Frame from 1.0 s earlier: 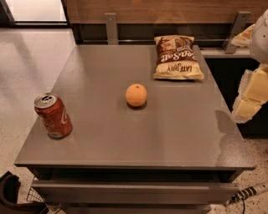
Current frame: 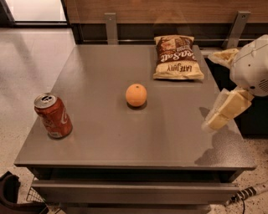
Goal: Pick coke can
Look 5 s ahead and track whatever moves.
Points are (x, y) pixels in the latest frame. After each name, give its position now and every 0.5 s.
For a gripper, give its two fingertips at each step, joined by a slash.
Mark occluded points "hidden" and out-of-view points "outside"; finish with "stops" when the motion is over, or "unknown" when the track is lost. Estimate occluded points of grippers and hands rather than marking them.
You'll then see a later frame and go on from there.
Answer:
robot gripper: (204, 128)/(209, 57) (177, 134)/(186, 66) (154, 138)/(166, 74) (143, 139)/(157, 75) (137, 140)/(152, 77) (102, 142)/(124, 77) (67, 143)/(95, 76) (54, 144)/(83, 82) (42, 145)/(72, 87) (34, 137)/(58, 93) (36, 124)/(49, 99)

